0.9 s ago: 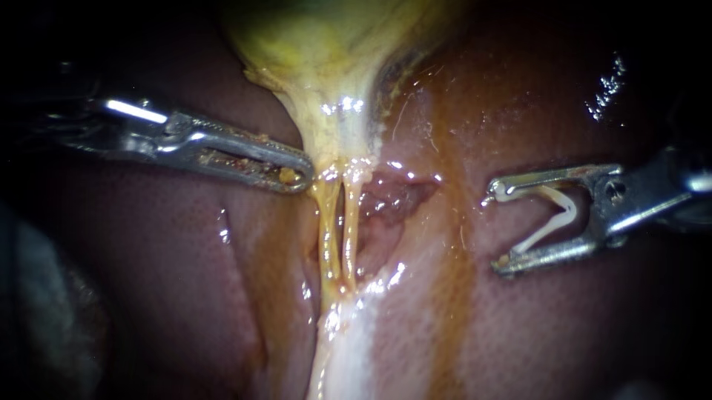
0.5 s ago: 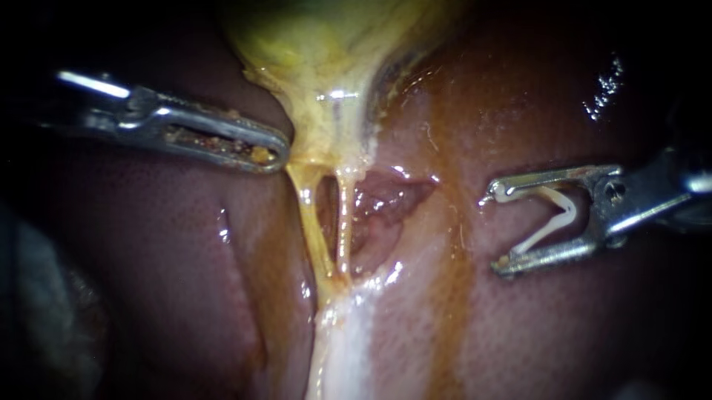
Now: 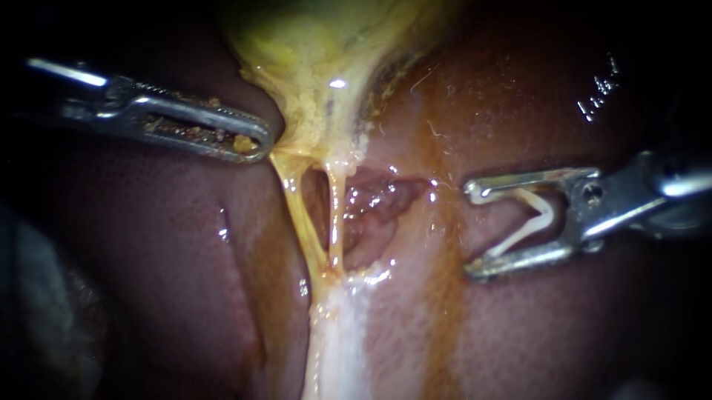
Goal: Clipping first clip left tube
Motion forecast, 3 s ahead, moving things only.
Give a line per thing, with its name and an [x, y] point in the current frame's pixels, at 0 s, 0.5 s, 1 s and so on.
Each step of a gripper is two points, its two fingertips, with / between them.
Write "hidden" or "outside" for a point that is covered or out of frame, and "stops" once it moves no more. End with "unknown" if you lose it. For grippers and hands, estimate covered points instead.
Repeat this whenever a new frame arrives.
white surgical clip: [521, 220] [419, 234] [365, 244] [354, 253] [333, 268] [311, 285] [306, 294]
right gripper: [466, 190]/[467, 271] [365, 207]/[355, 284] [322, 217]/[304, 291] [319, 228]/[300, 298] [299, 244]/[284, 312] [265, 263]/[262, 330] [255, 276]/[254, 340]

